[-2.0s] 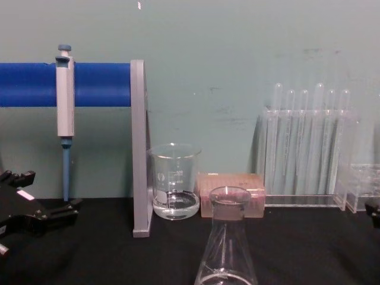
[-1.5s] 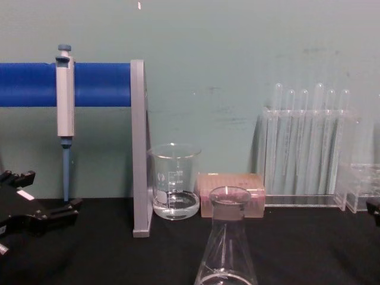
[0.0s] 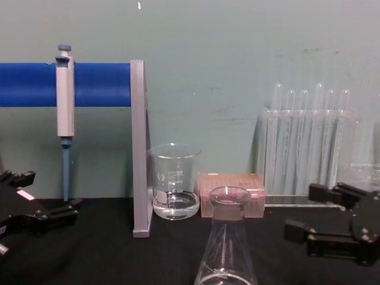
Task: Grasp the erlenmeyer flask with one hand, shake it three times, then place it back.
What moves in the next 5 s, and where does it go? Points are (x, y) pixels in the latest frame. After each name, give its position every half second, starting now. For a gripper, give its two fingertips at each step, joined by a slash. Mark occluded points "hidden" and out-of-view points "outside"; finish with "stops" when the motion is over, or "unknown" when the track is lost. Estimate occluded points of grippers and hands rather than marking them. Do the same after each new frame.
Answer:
glass erlenmeyer flask: (227, 261) (227, 261) (227, 261) (227, 261) (227, 261) (227, 261) (227, 261) (228, 261) (229, 260) (229, 258) (232, 237)
robot's right gripper: (288, 225)/(313, 189) (248, 228)/(271, 192) (222, 228)/(244, 193) (206, 225)/(229, 192) (203, 224)/(225, 192) (203, 223)/(226, 191) (203, 223)/(225, 191) (203, 221)/(224, 193) (208, 214)/(219, 199) (208, 213)/(219, 199) (214, 189)/(225, 176)

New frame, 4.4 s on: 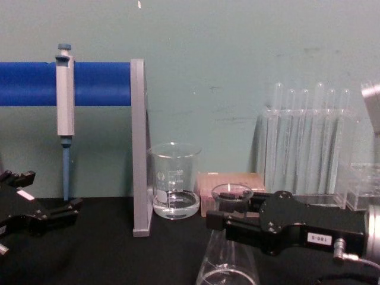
glass erlenmeyer flask: (229, 259) (231, 246) (236, 198) (240, 185) (226, 197) (194, 214) (210, 203) (282, 170) (328, 166) (259, 182) (190, 199)
robot's right gripper: (208, 213)/(219, 199) (212, 201)/(222, 187) (220, 145)/(232, 134) (224, 131)/(237, 121) (207, 141)/(219, 129) (152, 172)/(163, 155) (188, 137)/(201, 126) (302, 111)/(318, 105) (316, 113)/(333, 107) (218, 125)/(233, 116) (171, 132)/(186, 121)

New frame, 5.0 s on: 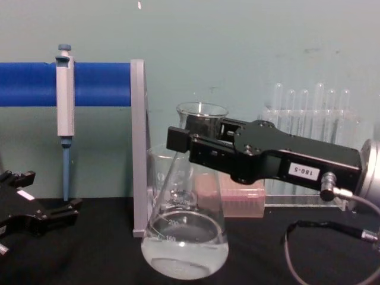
glass erlenmeyer flask: (190, 199) (268, 175) (313, 163) (309, 167) (207, 199) (200, 201) (204, 201) (211, 205) (220, 209) (224, 226) (225, 244)
robot's right gripper: (171, 132)/(186, 121) (238, 113)/(254, 105) (335, 107)/(354, 101) (296, 113)/(313, 106) (187, 136)/(203, 125) (179, 137)/(195, 125) (182, 137)/(198, 126) (191, 143)/(207, 132) (201, 149)/(215, 138) (203, 170)/(217, 158) (203, 194)/(216, 181)

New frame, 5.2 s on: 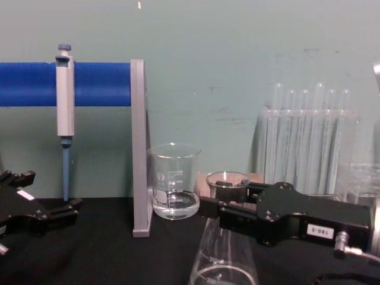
glass erlenmeyer flask: (225, 251) (225, 258) (226, 264) (225, 266) stops
robot's right gripper: (203, 201)/(215, 188) (202, 210)/(215, 197) (202, 219)/(214, 205) (202, 222)/(215, 209) (202, 222)/(215, 208) (202, 223)/(215, 209) (197, 230)/(218, 207) (195, 232)/(222, 203) (195, 232)/(222, 202) (199, 232)/(225, 203) (223, 235)/(247, 206)

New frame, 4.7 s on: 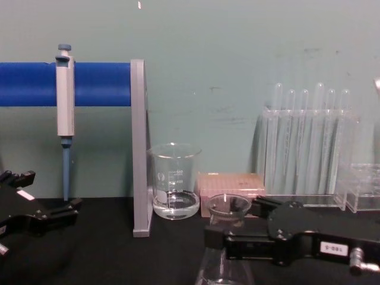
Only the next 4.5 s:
robot's right gripper: (205, 232)/(231, 203) (239, 236)/(262, 206) (283, 221)/(310, 197) (288, 197)/(323, 177) (293, 193)/(332, 181) (299, 205)/(339, 193) stops

